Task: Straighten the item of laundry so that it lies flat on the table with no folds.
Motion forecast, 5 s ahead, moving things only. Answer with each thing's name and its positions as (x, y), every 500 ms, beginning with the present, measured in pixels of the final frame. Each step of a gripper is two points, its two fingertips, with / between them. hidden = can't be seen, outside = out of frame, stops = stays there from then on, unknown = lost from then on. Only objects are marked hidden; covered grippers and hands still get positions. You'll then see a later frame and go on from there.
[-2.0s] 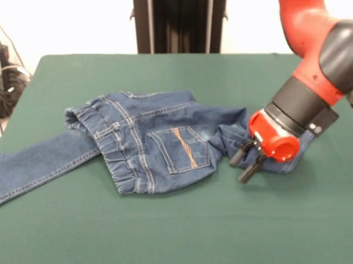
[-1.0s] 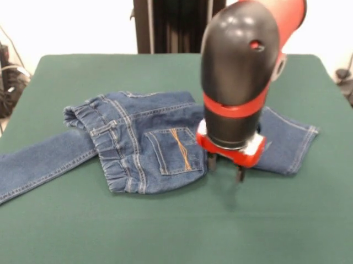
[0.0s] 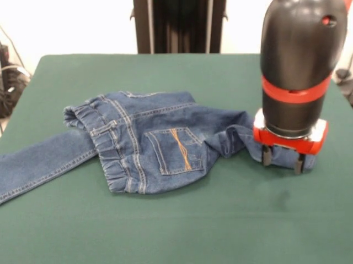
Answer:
robot gripper: (266, 165)/(298, 173) (257, 160)/(288, 168) (239, 165)/(270, 171) (208, 173)/(242, 175) (191, 175)/(225, 178) (168, 175)/(203, 177) (149, 181)/(185, 179) (124, 183)/(160, 180) (87, 179)/(122, 178) (80, 179)/(113, 176) (79, 180)/(111, 176)

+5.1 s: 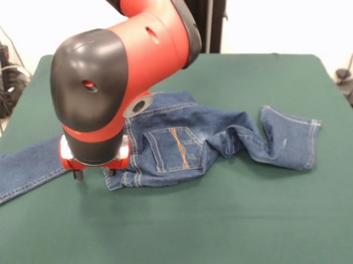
blue denim jeans: (156, 142) (156, 142) (156, 142) (157, 142) (158, 141) (159, 141) (159, 141) (159, 141) (162, 141) (165, 140) (167, 140)
robot gripper: (79, 180)/(111, 177) (81, 179)/(111, 175) (83, 177)/(113, 173) (88, 174)/(117, 170) (92, 172)/(121, 167) (98, 170)/(125, 165) (98, 170)/(125, 167) (99, 171)/(128, 167) (116, 171)/(145, 166) (139, 167)/(168, 162) (157, 166)/(179, 162)

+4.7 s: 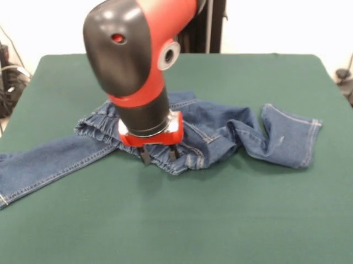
blue denim jeans: (166, 139) (168, 140) (170, 141) (169, 141) (164, 138) (153, 139) (134, 134) (88, 130) (49, 140) (26, 159) (18, 165)
robot gripper: (147, 164)/(176, 159) (164, 167)/(181, 164) (175, 174)/(185, 172) (170, 173)/(180, 171) (129, 143)/(137, 142) (62, 104)/(71, 105) (24, 72)/(32, 72) outside outside outside outside

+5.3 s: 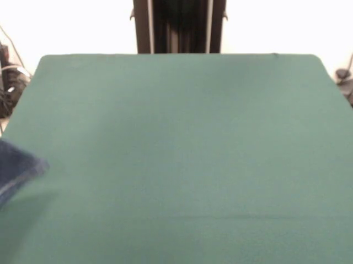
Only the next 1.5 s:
blue denim jeans: (13, 169) (16, 195) (20, 189) (12, 195)

